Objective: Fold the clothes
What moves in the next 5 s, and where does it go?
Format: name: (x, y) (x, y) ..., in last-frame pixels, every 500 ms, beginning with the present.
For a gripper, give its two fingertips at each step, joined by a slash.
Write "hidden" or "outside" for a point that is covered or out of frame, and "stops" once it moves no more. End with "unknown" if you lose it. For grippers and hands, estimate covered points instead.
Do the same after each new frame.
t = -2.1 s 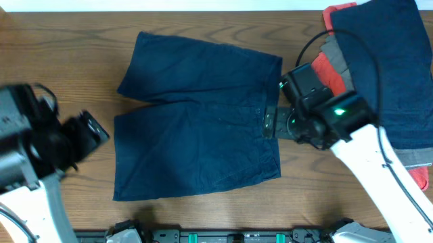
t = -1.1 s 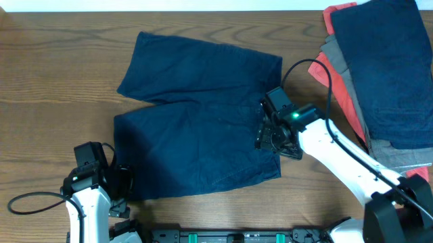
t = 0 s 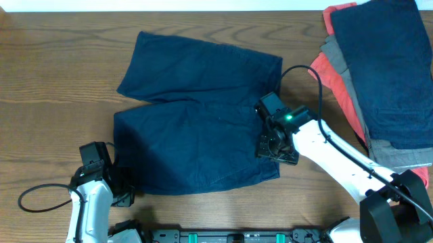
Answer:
navy blue shorts: (200, 116) (200, 116) (203, 114) (207, 111) (211, 109) (219, 108) (227, 108) stops
robot's left gripper: (132, 186)/(133, 186) (132, 187)/(133, 186) (133, 187)/(133, 186) (125, 170)/(125, 170) (112, 143)/(112, 143) (130, 76)/(130, 76) (149, 67)/(149, 67) (153, 98)/(160, 95) (160, 101)/(174, 93) (159, 97)/(171, 87) (166, 103)/(177, 93)
robot's right gripper: (260, 154)/(282, 158) (263, 170)/(283, 174) (271, 173)/(271, 173) (289, 157)/(289, 157) (294, 147)/(294, 147) (315, 108)/(315, 108) (313, 98)/(313, 98) (313, 99)/(313, 99) (314, 103)/(314, 103) stops

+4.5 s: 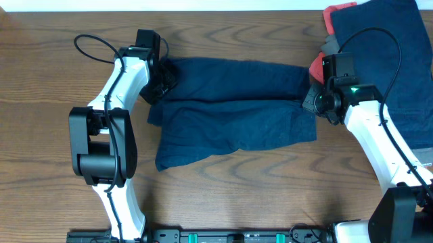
navy blue shorts: (227, 108) (227, 108) (227, 108) (227, 108) (226, 103) (225, 96) (225, 96) (226, 95) (229, 93) (233, 86) (233, 86)
robot's left gripper: (159, 97)/(170, 87) (165, 102)/(177, 92) (171, 104)/(176, 100) (169, 103)/(169, 102) (136, 83)/(137, 82) (119, 99)/(120, 98) (130, 65)/(131, 65) (151, 51)/(152, 51) (160, 53)/(161, 52) (146, 50)/(172, 37) (133, 61)/(165, 53)
robot's right gripper: (314, 103)/(314, 103) (314, 103)/(314, 103) (315, 104)/(315, 104) (314, 101)/(314, 101) (311, 95)/(311, 95) (320, 110)/(320, 110) (315, 90)/(315, 90) (309, 76)/(309, 76) (304, 71)/(304, 71) (292, 50)/(320, 58) (283, 63)/(314, 65)

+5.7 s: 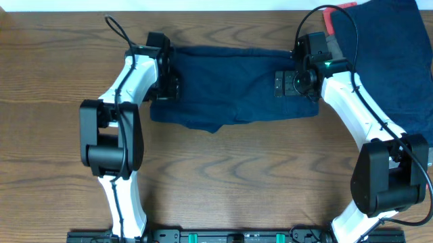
navy blue shorts: (233, 86) (232, 88) (204, 97) (204, 97) (204, 97) (205, 97) (206, 97) (215, 96) (223, 90) (214, 80) (210, 78)
robot's left gripper: (150, 97)/(172, 98) (162, 105)/(162, 105) (131, 115)/(138, 114) (127, 113)/(144, 111) (125, 101)/(139, 99) (131, 92)/(134, 92) (136, 99)/(137, 99) (150, 97)/(150, 97) (173, 95)/(173, 95) (183, 96)/(183, 96) (182, 103)/(182, 102)
robot's right gripper: (277, 86)/(308, 86) (275, 86)/(306, 87) (274, 85)/(303, 86) (268, 92)/(292, 95) (267, 90)/(284, 95) (268, 91)/(277, 94) (273, 94)/(273, 94) (286, 96)/(286, 96) (288, 68)/(288, 68) (241, 50)/(241, 50) (233, 47)/(233, 47)

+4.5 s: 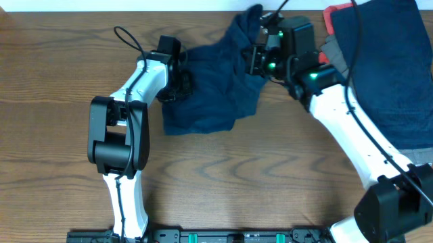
navy blue shorts: (214, 80) (210, 78) (212, 80) (225, 79) (237, 79) (247, 79) (246, 79) (241, 76) (227, 76) (228, 76) (230, 76)
robot's left gripper: (183, 96)/(183, 96) (182, 103)/(182, 102) (152, 91)/(153, 91) (160, 82)/(161, 81) (188, 78)/(188, 78) (195, 86)/(196, 85) (195, 93)/(196, 93) (197, 94)/(198, 94) (199, 95)/(200, 95) (199, 95)/(200, 95) (194, 100)/(195, 100)
robot's right gripper: (241, 50)/(241, 50) (233, 47)/(233, 47) (258, 47)/(258, 47) (293, 42)/(293, 42) (293, 45)/(293, 45) (285, 47)/(285, 47) (284, 48)/(284, 48) (266, 41)/(266, 41) (208, 55)/(208, 55) (213, 59)/(213, 59) (210, 63)/(213, 63)

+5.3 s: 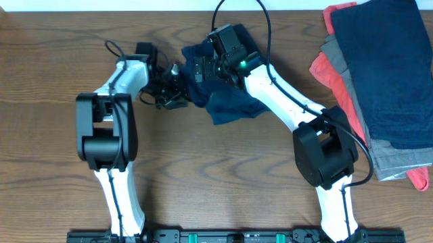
navy blue shorts: (231, 76) (231, 76) (231, 76) (231, 76) (232, 76) (234, 75) (239, 75) (230, 70) (191, 48) (168, 43) (152, 45)
robot's left gripper: (186, 102)/(192, 99) (140, 85)/(156, 76) (171, 82)/(198, 74) (184, 86)/(207, 76) (200, 86)/(223, 79) (200, 86)/(223, 79) (213, 84)/(214, 84) (205, 80)/(205, 80) (164, 54)/(164, 54) (141, 54)/(141, 53) (126, 52)/(126, 51)
robot's right gripper: (195, 68)/(224, 66) (210, 63)/(239, 63) (290, 46)/(320, 57) (286, 49)/(316, 59) (286, 53)/(317, 62) (286, 55)/(317, 64) (286, 55)/(317, 64) (286, 55)/(317, 63) (286, 55)/(317, 63) (287, 51)/(318, 59) (287, 50)/(318, 58)

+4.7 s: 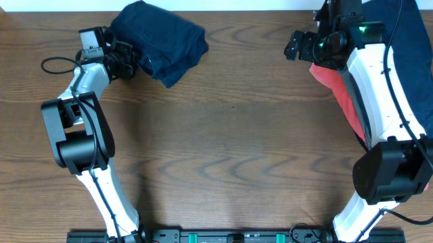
navy blue shorts: (160, 43) (147, 46) (134, 49) (127, 51) stops
robot's left gripper: (139, 54)/(139, 53) (116, 53)/(116, 53) (119, 68)/(119, 67) (109, 84)/(127, 68) (104, 74)/(129, 68) (119, 60)/(145, 63) (132, 59)/(157, 65) (124, 53)/(150, 58) (105, 30)/(138, 34) (90, 16)/(129, 20) (90, 16)/(129, 20)
robot's right gripper: (287, 50)/(317, 58) (287, 48)/(318, 56) (287, 45)/(318, 52) (287, 45)/(318, 52) (287, 45)/(318, 52) (287, 45)/(318, 52) (287, 45)/(318, 52) (287, 44)/(318, 51) (288, 35)/(320, 39) (330, 11)/(380, 5) (367, 33)/(430, 24)

